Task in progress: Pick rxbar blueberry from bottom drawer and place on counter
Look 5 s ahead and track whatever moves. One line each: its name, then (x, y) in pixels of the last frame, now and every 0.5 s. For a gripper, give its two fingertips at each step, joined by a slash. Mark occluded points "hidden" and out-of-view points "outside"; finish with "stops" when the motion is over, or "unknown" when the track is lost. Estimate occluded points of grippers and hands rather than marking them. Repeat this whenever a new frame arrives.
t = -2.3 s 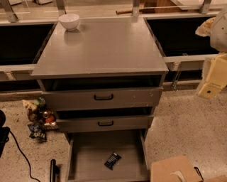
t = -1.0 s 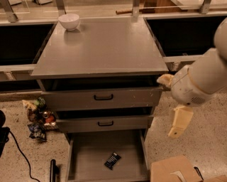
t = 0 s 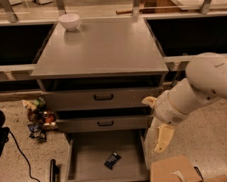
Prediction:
robot gripper: (142, 102)/(156, 151) (132, 114)/(145, 161) (126, 123)/(137, 166) (124, 129)/(133, 169) (123, 131)/(131, 169) (122, 133)/(129, 169) (119, 134)/(125, 167) (116, 135)/(121, 167) (114, 138)/(119, 168) (113, 140)/(117, 169) (111, 141)/(115, 171)

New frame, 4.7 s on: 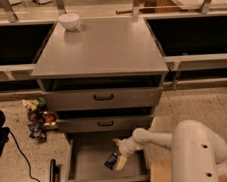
blue rxbar snack bar: (113, 161) (113, 161) (113, 161) (113, 161) (113, 161) (113, 161) (112, 160) (111, 160) (110, 161) (113, 156) (116, 152)
robot gripper: (113, 140)/(117, 170) (110, 142)/(114, 171) (107, 144)/(110, 172) (106, 146)/(109, 173) (107, 148)/(110, 173) (109, 151)/(111, 174) (110, 152)/(110, 170) (108, 155)/(109, 166) (108, 156)/(109, 166) (111, 152)/(112, 162) (113, 147)/(114, 157)

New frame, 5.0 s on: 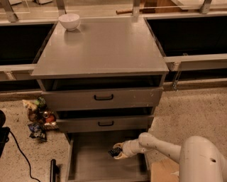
blue rxbar snack bar: (116, 152) (116, 151) (114, 148) (113, 150) (112, 151) (111, 142) (111, 129) (112, 125) (115, 112) (121, 96) (119, 124)
robot gripper: (113, 147)/(114, 157) (113, 146)/(114, 157) (111, 143)/(113, 154) (109, 145)/(112, 156) (108, 146)/(111, 157) (108, 138)/(111, 147) (113, 125)/(114, 128) (114, 120)/(115, 123) (117, 108)/(118, 111) (123, 91)/(124, 94) (124, 84)/(125, 87)

